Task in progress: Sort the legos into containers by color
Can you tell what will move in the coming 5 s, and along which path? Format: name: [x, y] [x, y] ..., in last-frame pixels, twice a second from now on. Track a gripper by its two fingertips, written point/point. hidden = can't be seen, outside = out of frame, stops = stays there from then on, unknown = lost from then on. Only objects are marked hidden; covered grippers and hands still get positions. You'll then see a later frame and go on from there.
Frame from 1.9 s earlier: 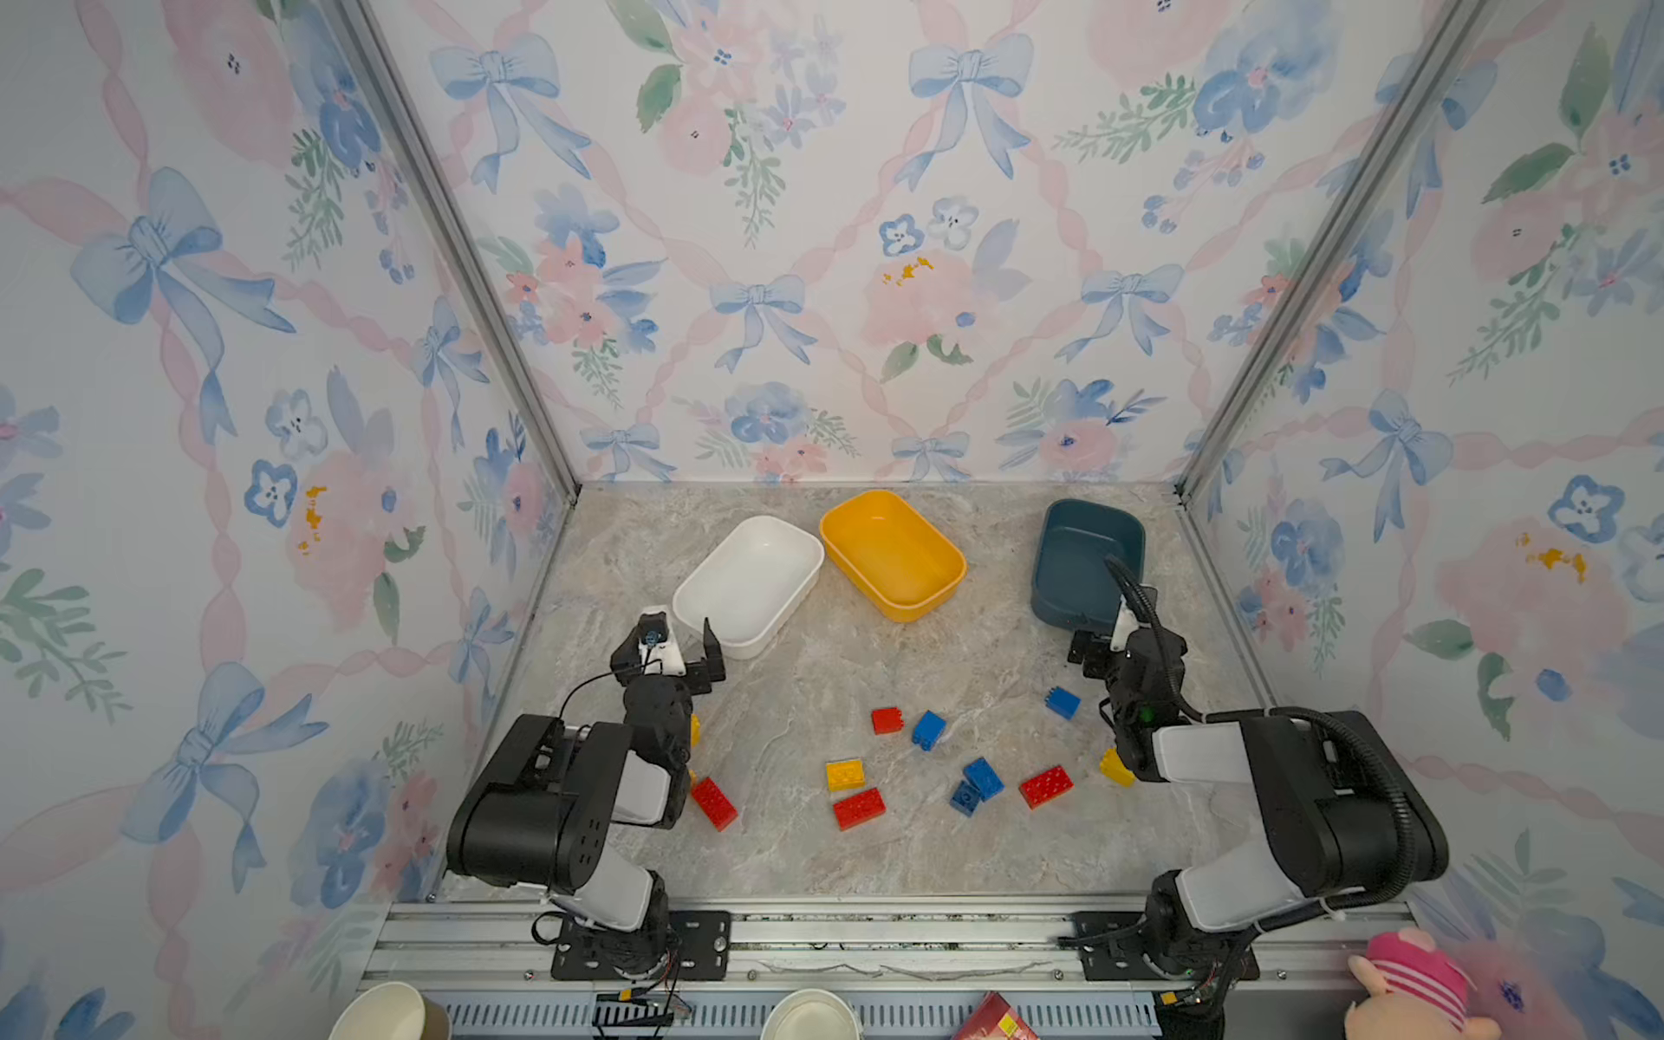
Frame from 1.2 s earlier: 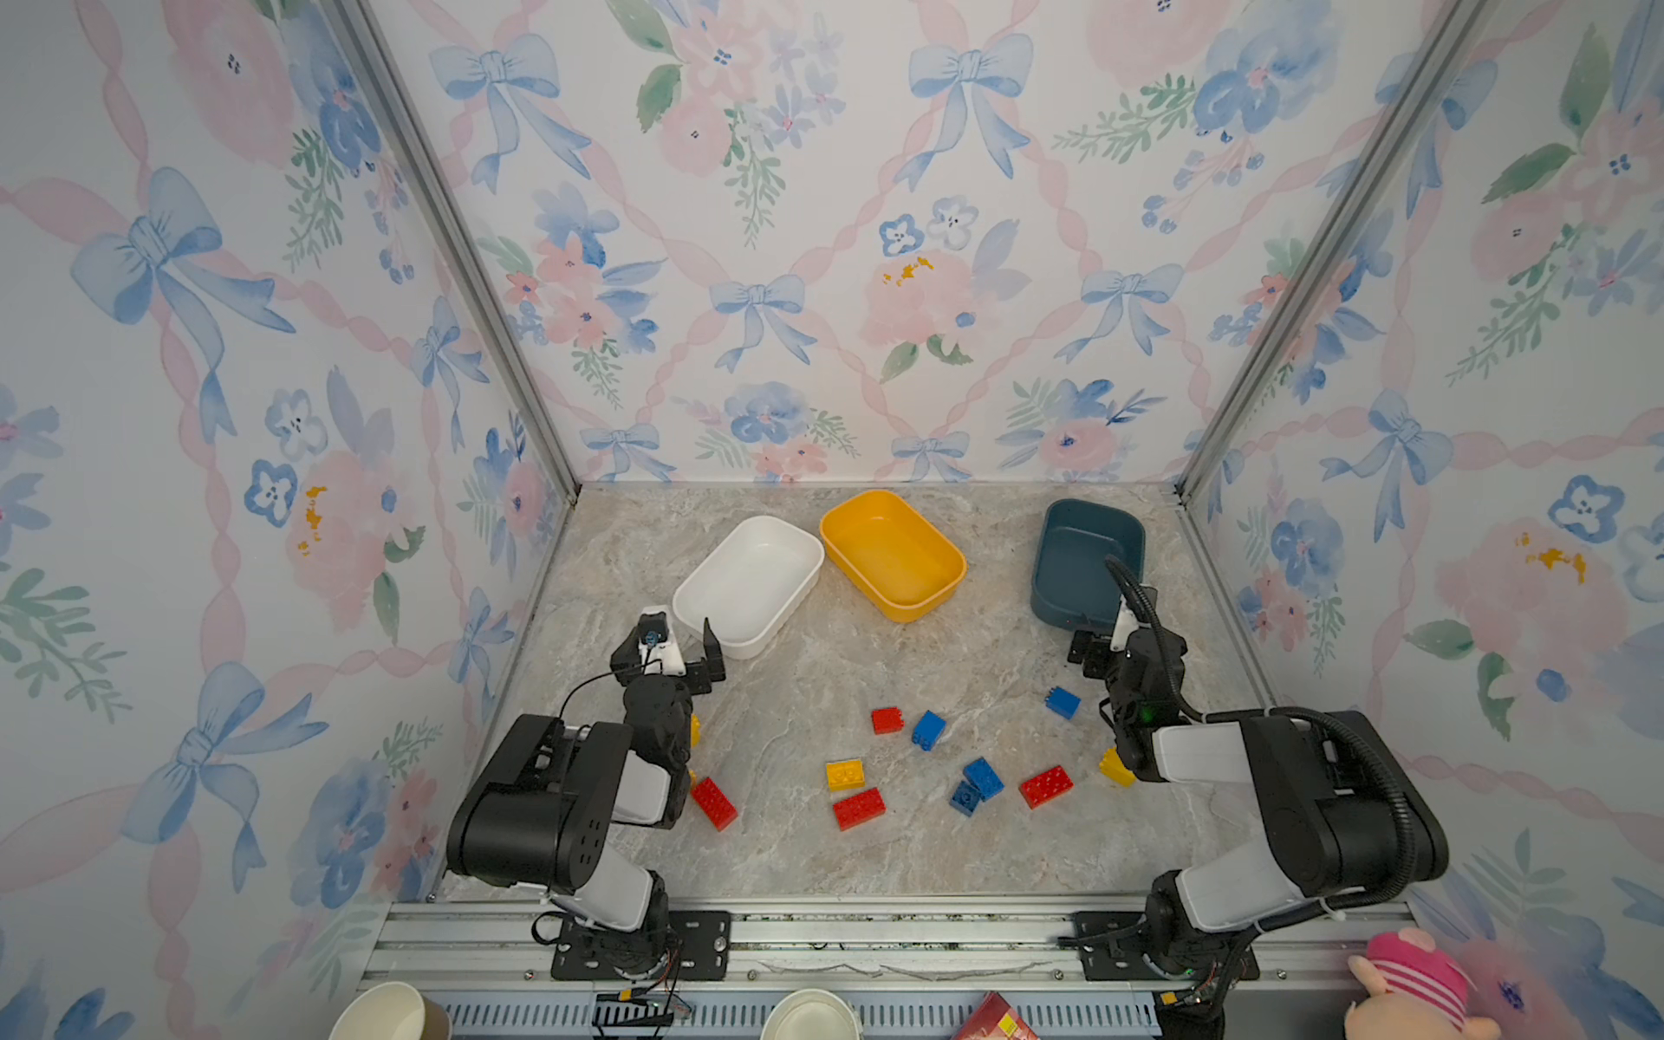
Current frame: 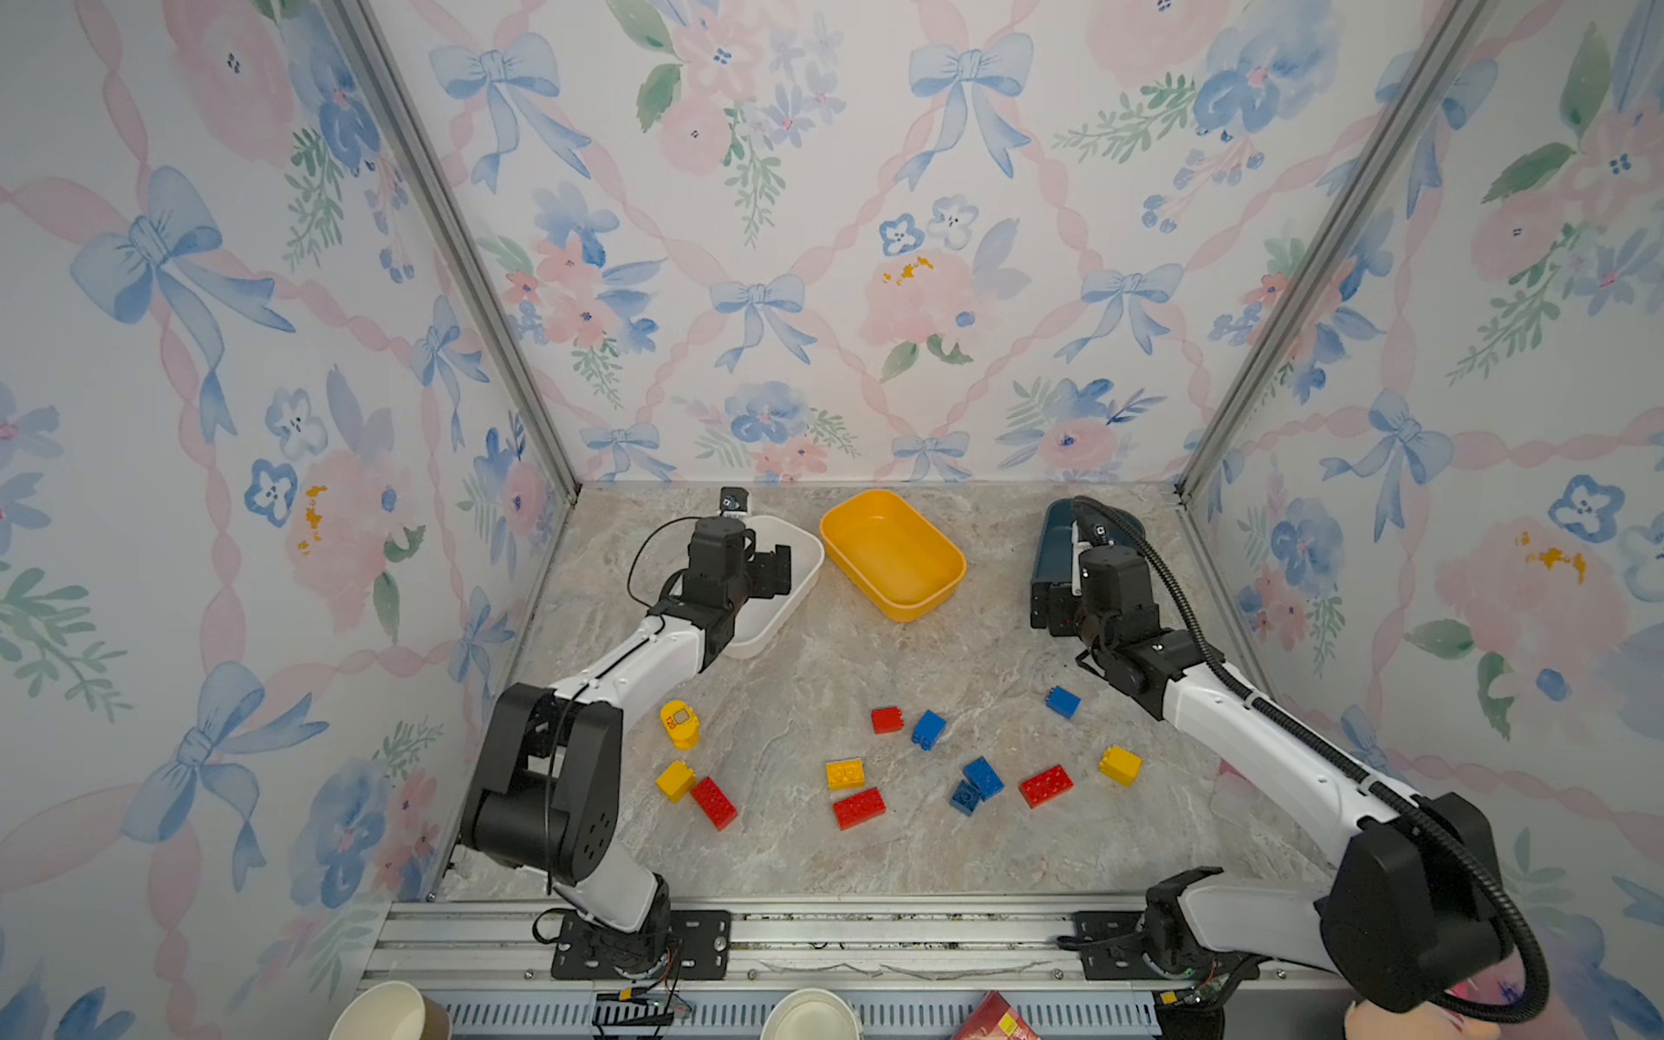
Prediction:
white container: [749, 585] [749, 585] [755, 589] [772, 601] [787, 613] stops
yellow container: [892, 554] [892, 554] [892, 554] [892, 554] [892, 554] [892, 554] [892, 554] [892, 554] [898, 543] [911, 570] [901, 597]
robot's left gripper: [724, 547]/[785, 551] [746, 612]/[797, 612] [772, 628]/[820, 624] [807, 641]/[855, 638] [828, 655]/[876, 653] [827, 615]/[880, 612] [794, 611]/[845, 601] [786, 613]/[838, 602] stops
robot's right gripper: [1039, 585]/[1108, 582] [1019, 603]/[1087, 595] [1015, 602]/[1082, 594] [1009, 603]/[1076, 596] [992, 605]/[1056, 597] [941, 556]/[986, 552] [936, 542]/[969, 537] [929, 543]/[950, 537] [941, 542]/[944, 541] [961, 576]/[964, 576] [953, 619]/[957, 619]

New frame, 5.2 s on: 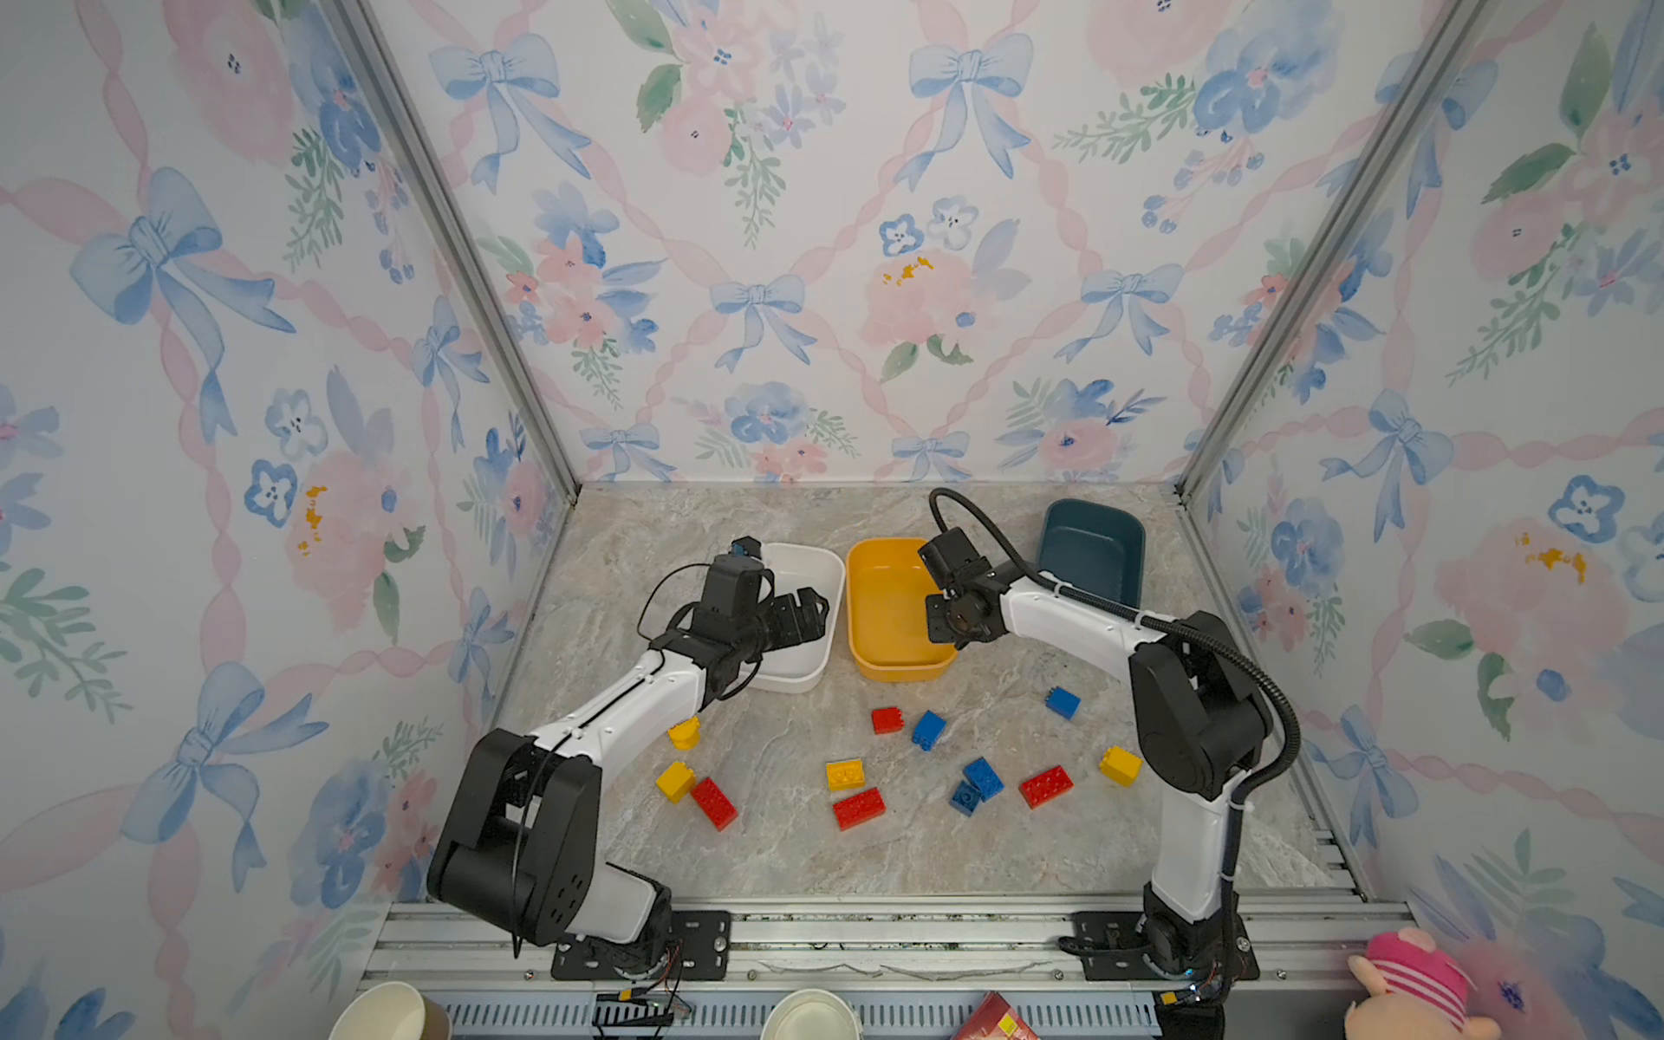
dark teal container: [1087, 567] [1087, 567] [1087, 567] [1087, 567] [1087, 567] [1087, 567] [1087, 567] [1087, 567] [1087, 566] [1082, 567] [1041, 586]
robot's right gripper: [949, 625]/[952, 625] [939, 635]/[943, 635] [938, 637]/[942, 637] [928, 632]/[932, 632] [922, 629]/[932, 629] [922, 627]/[962, 626] [1033, 582]/[1084, 594] [1109, 588]/[1159, 607] [1122, 591]/[1155, 604] [1128, 595]/[1132, 596] [1086, 613]/[1090, 614]

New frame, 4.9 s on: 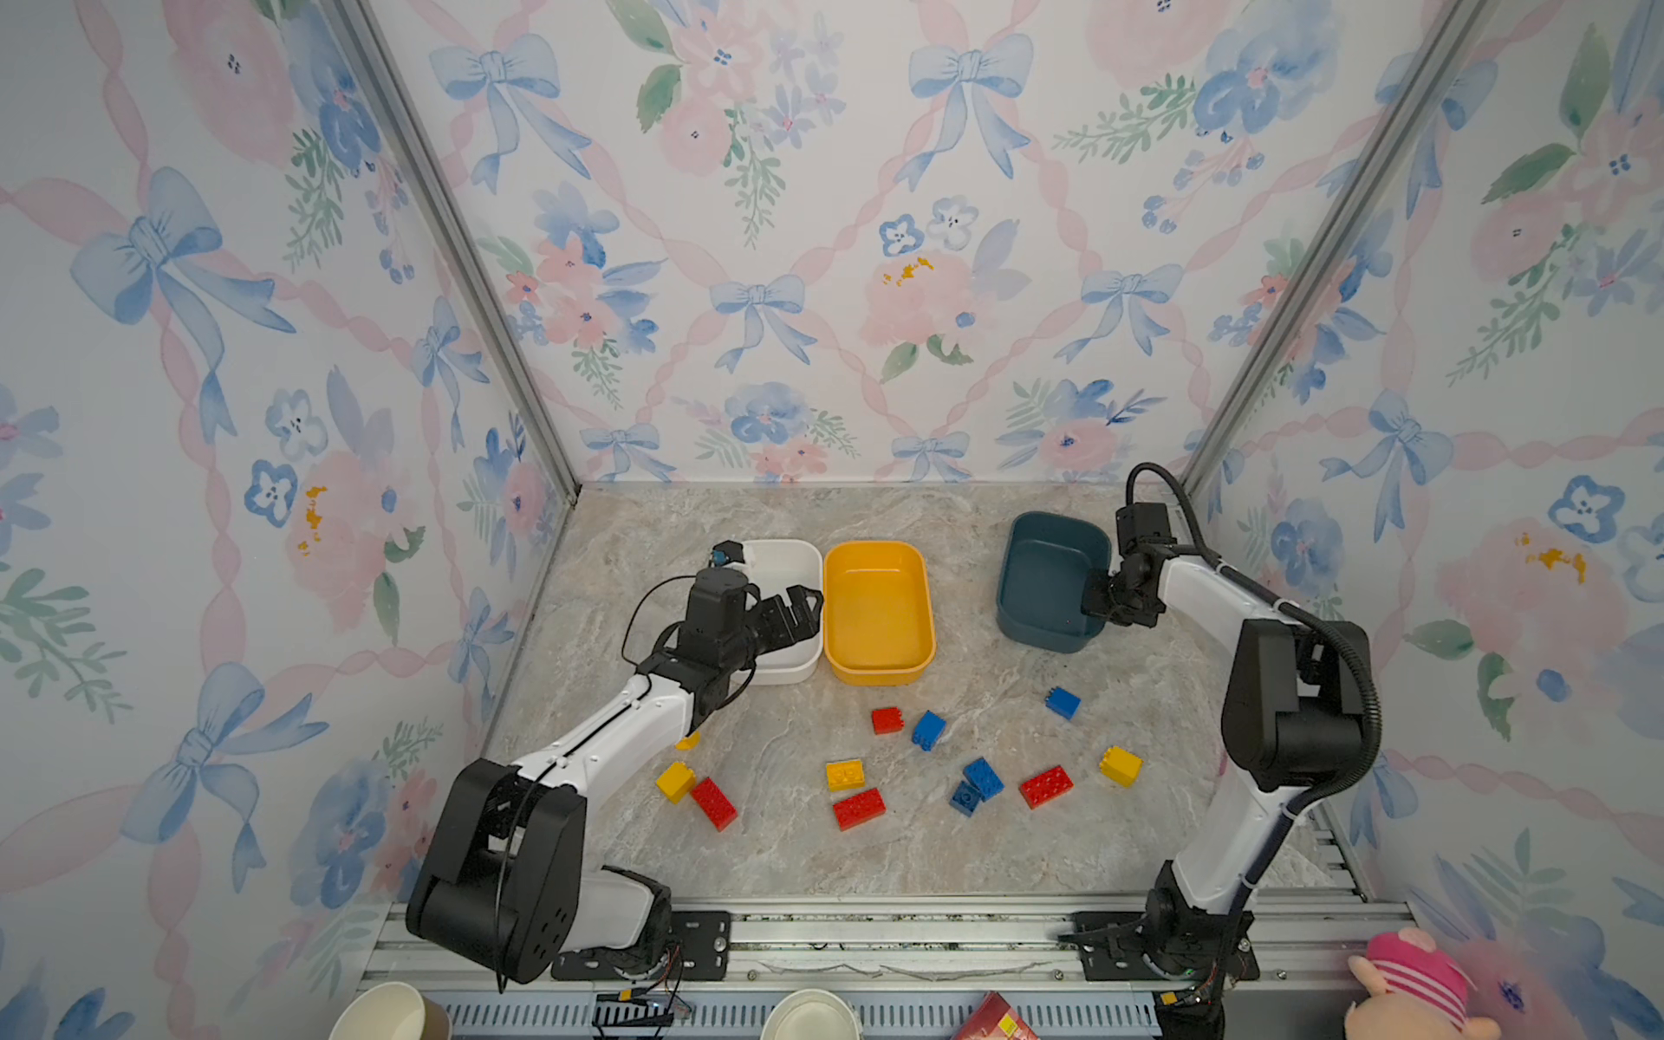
dark teal container: [1053, 580] [1012, 599] [990, 608] stops
yellow lego brick: [1118, 764] [1118, 764] [1118, 764] [1118, 764] [1118, 764] [1118, 764] [1118, 764] [1118, 764] [1118, 766] [1114, 753] [1081, 694]
robot's right gripper: [1096, 609]/[1100, 610] [1048, 626]/[1052, 626] [1030, 630]/[1034, 630] [1016, 633]/[1045, 633] [1046, 628]/[1089, 636] [1084, 710]/[1140, 736] [1093, 739]/[1151, 771] [1094, 746]/[1149, 778] [1098, 751]/[1138, 777] [1103, 753]/[1130, 770] [1070, 674]/[1099, 686]

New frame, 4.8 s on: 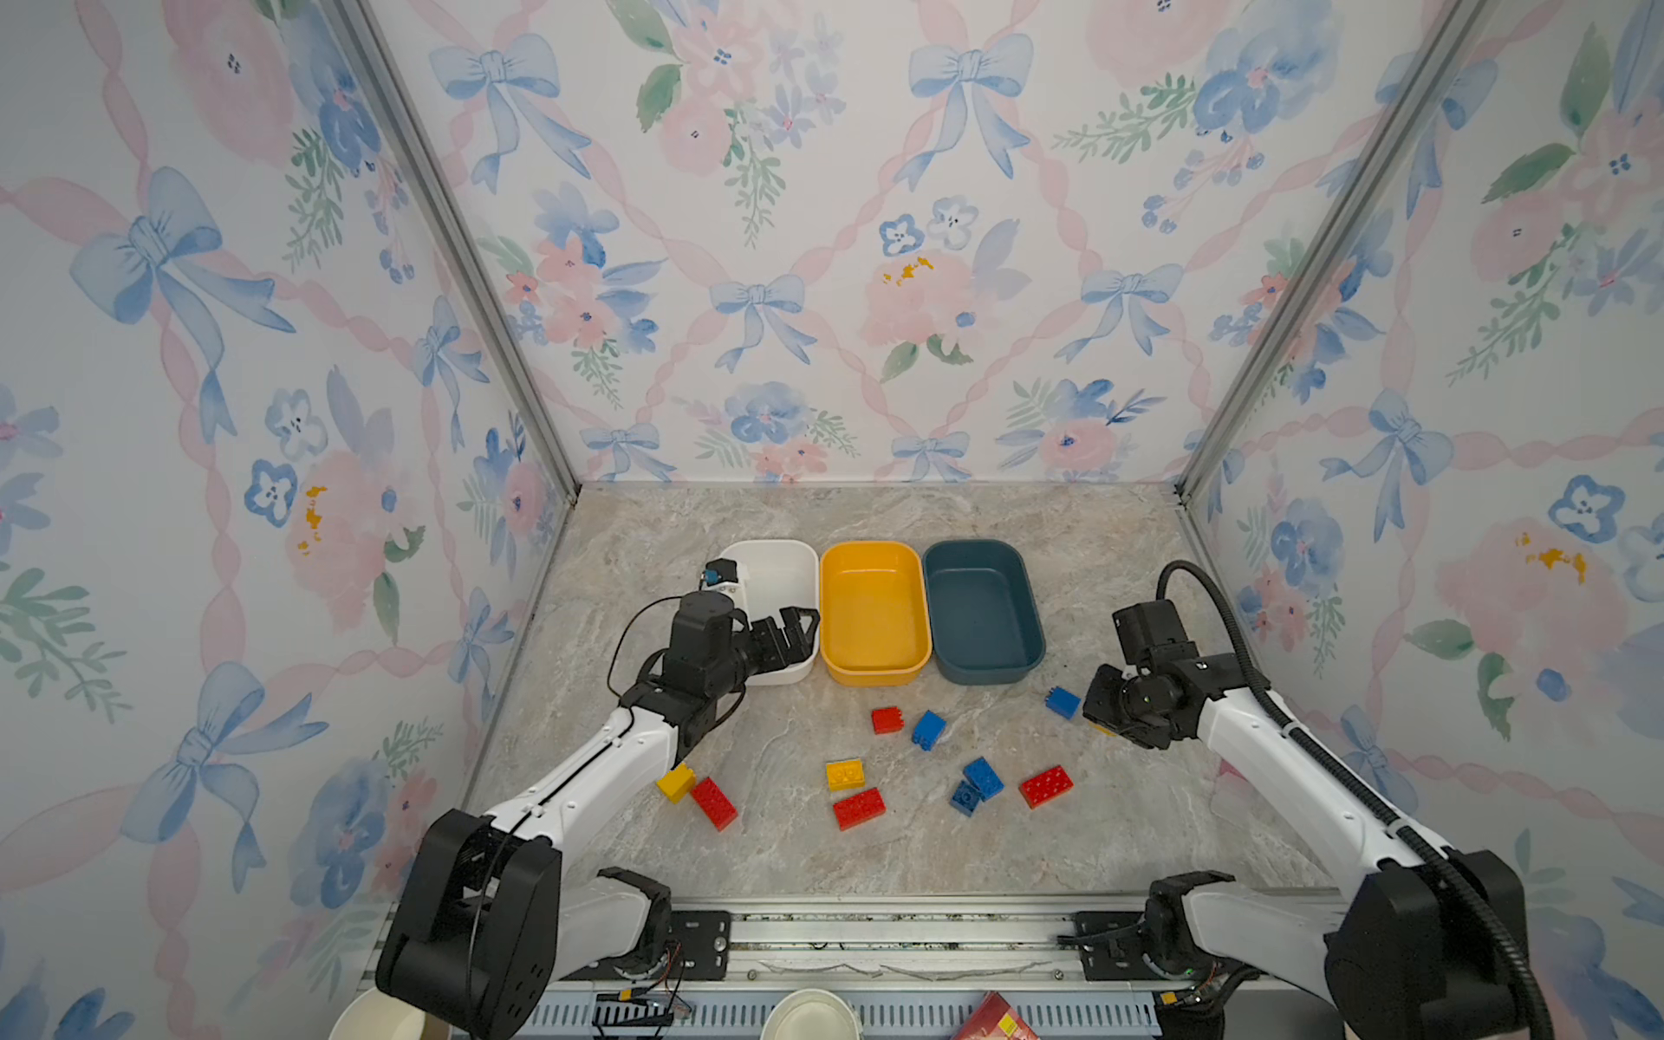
yellow lego brick: [1105, 718] [1032, 646] [988, 614] stops
robot's left gripper: [765, 629]/[817, 616] [763, 634]/[814, 620] [756, 644]/[808, 630] [735, 663]/[791, 644] [697, 690]/[757, 667] [666, 716]/[724, 694] [658, 727]/[707, 705] [656, 735]/[699, 711] [667, 738]/[696, 723] [664, 721]/[688, 706] [728, 648]/[755, 637]
robot's right gripper: [1088, 708]/[1117, 722] [1010, 612]/[1038, 618] [967, 612]/[996, 616] [958, 608]/[999, 612] [959, 609]/[1014, 615] [966, 615]/[1028, 622] [975, 623]/[1036, 631] [980, 621]/[1041, 630] [982, 623]/[1043, 633] [985, 635]/[1046, 645] [995, 648]/[1055, 663]

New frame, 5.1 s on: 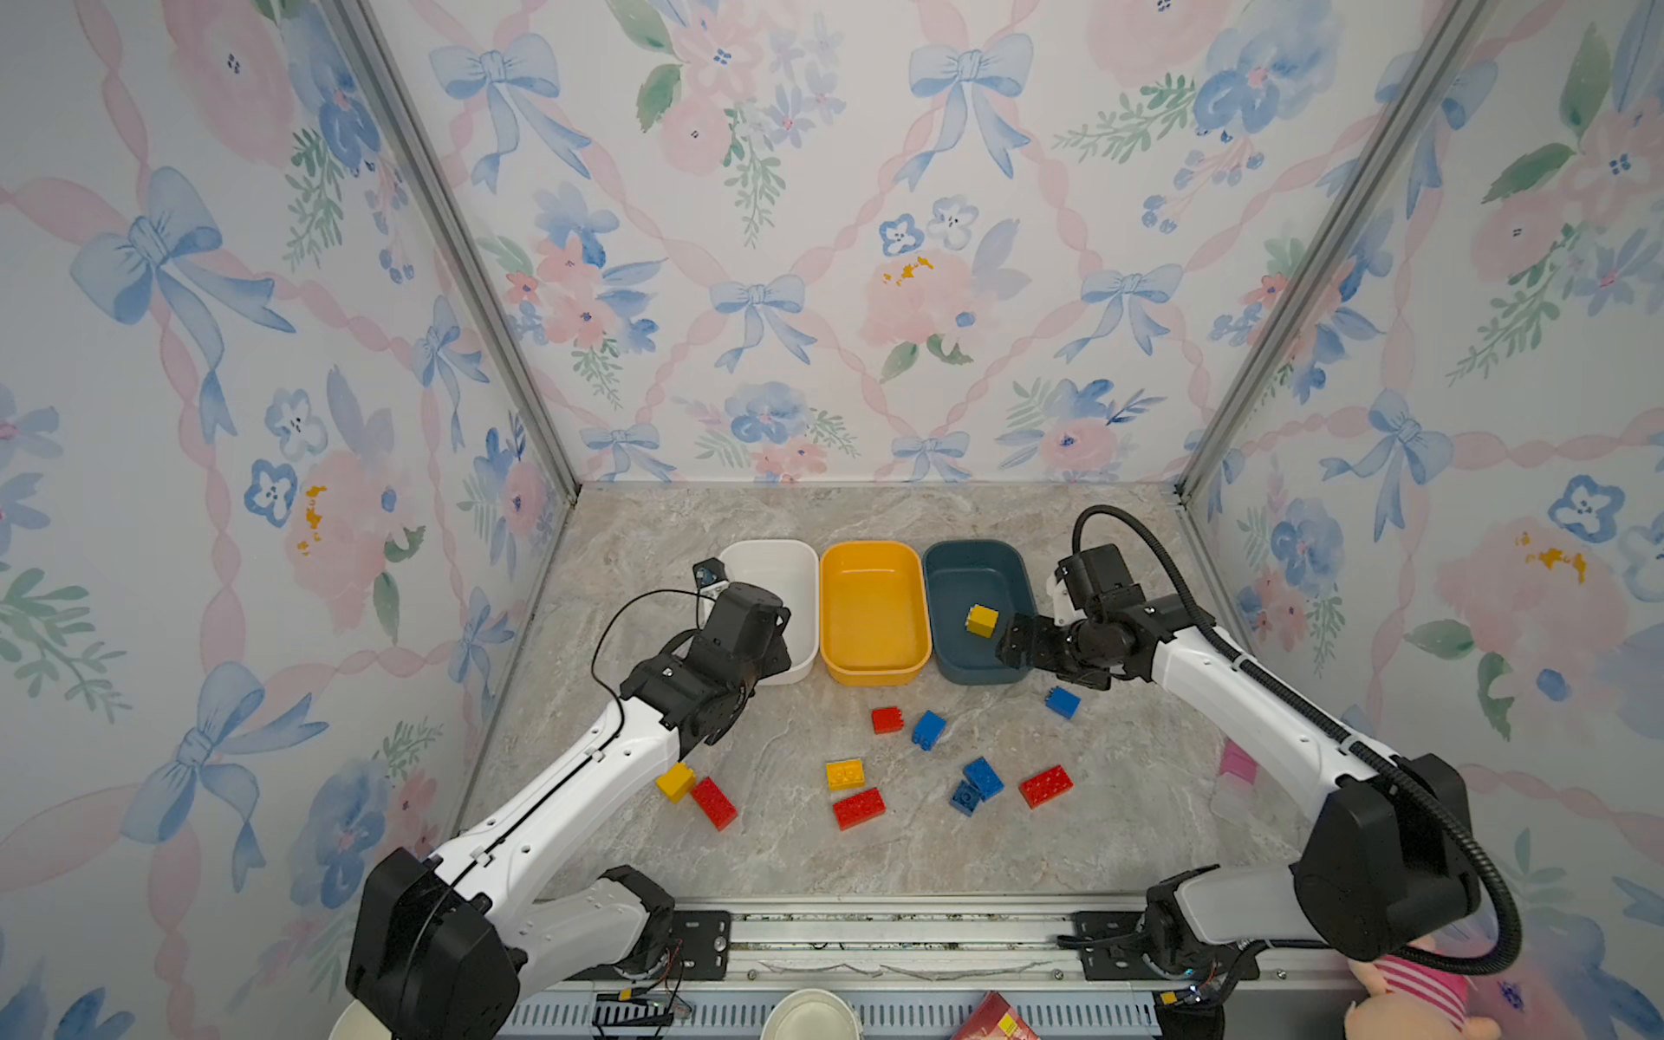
robot's left gripper: [746, 640]/[773, 630] [879, 616]/[906, 614] [953, 612]/[978, 612] [956, 625]/[991, 627] [951, 620]/[995, 622] [914, 614]/[966, 613] [865, 617]/[919, 609] [844, 622]/[899, 611] [841, 624]/[897, 613] [836, 629]/[893, 617] [812, 647]/[868, 633]
robot's right gripper: [998, 651]/[1058, 668] [1016, 656]/[1074, 677] [1029, 659]/[1087, 683] [1031, 661]/[1089, 685] [1032, 662]/[1090, 687] [1050, 693]/[1106, 725] [1062, 697]/[1110, 728] [1050, 690]/[1092, 713] [1047, 692]/[1086, 712] [1056, 697]/[1082, 710] [1044, 699]/[1072, 711]

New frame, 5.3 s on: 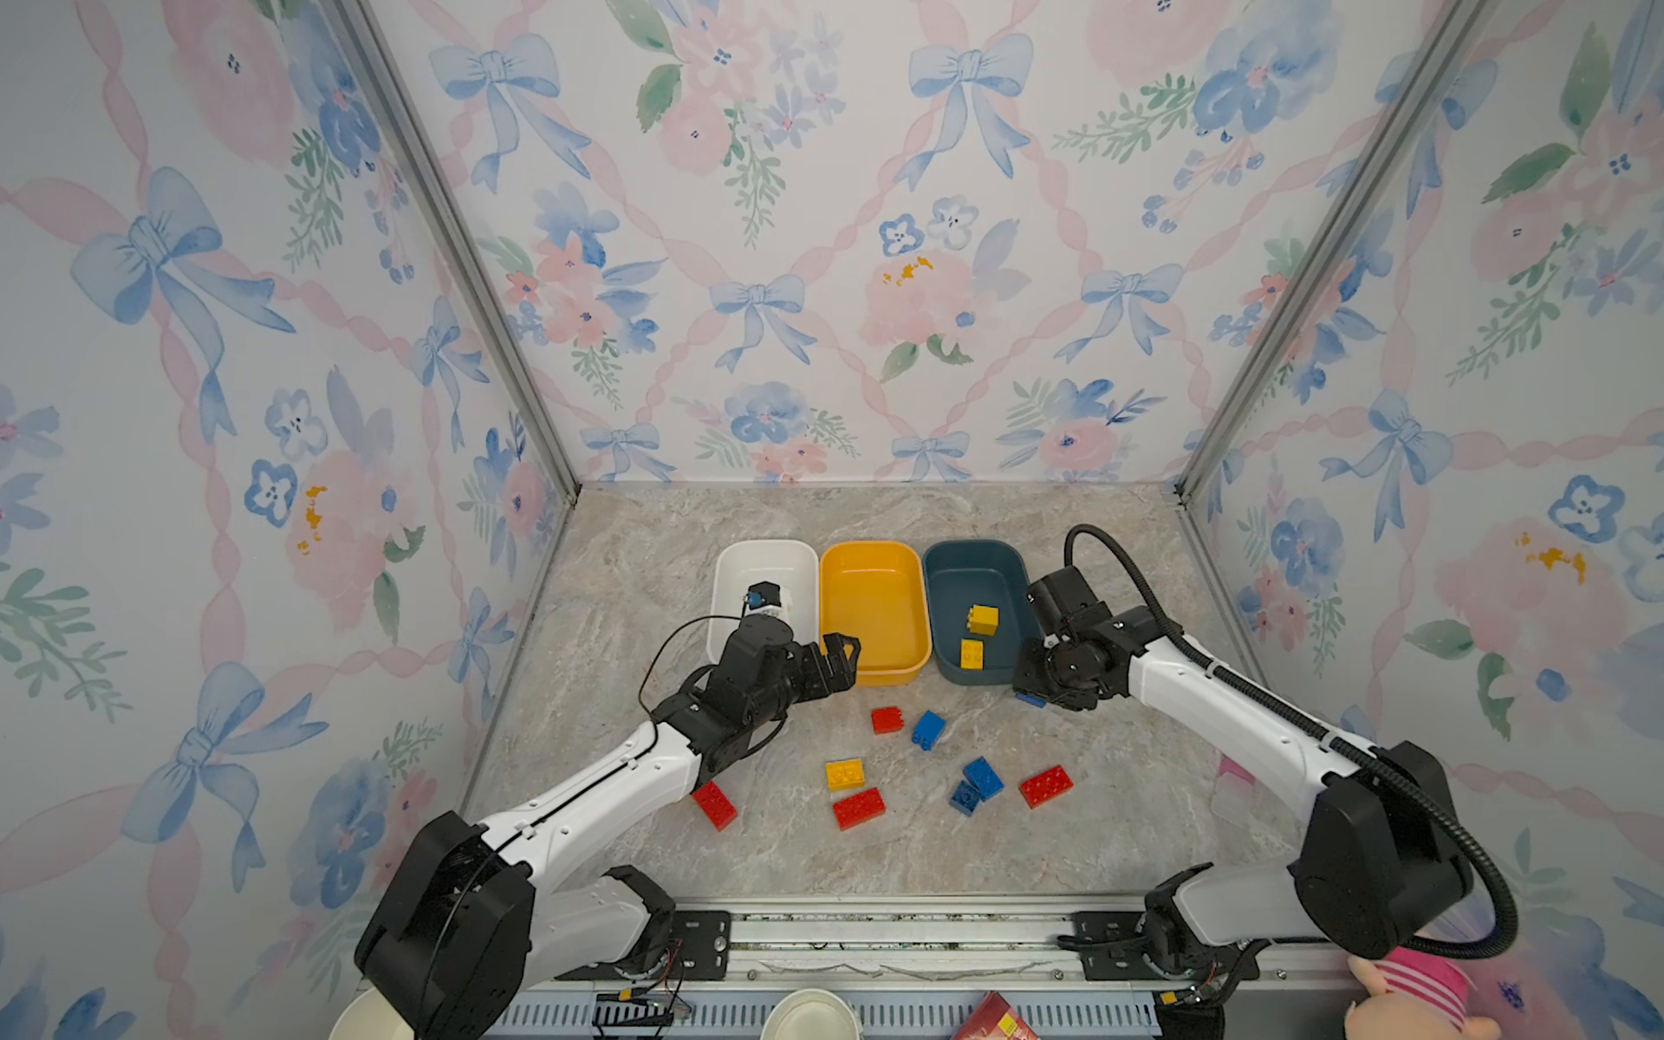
blue lego brick: [1032, 692] [974, 662] [924, 643] [887, 645] [881, 660] stops
robot's left gripper: [802, 659]/[858, 646] [791, 685]/[847, 672] [788, 694]/[844, 680] [786, 702]/[841, 688] [786, 702]/[841, 688] [785, 702]/[840, 688] [780, 700]/[835, 685] stops
robot's right gripper: [1016, 680]/[1044, 689] [951, 641]/[979, 647] [900, 633]/[927, 635] [870, 639]/[899, 639] [866, 643]/[907, 641] [899, 684]/[943, 671] [906, 738]/[944, 705] [906, 749]/[942, 713] [913, 744]/[939, 718] [920, 743]/[938, 724] [913, 706]/[935, 689]

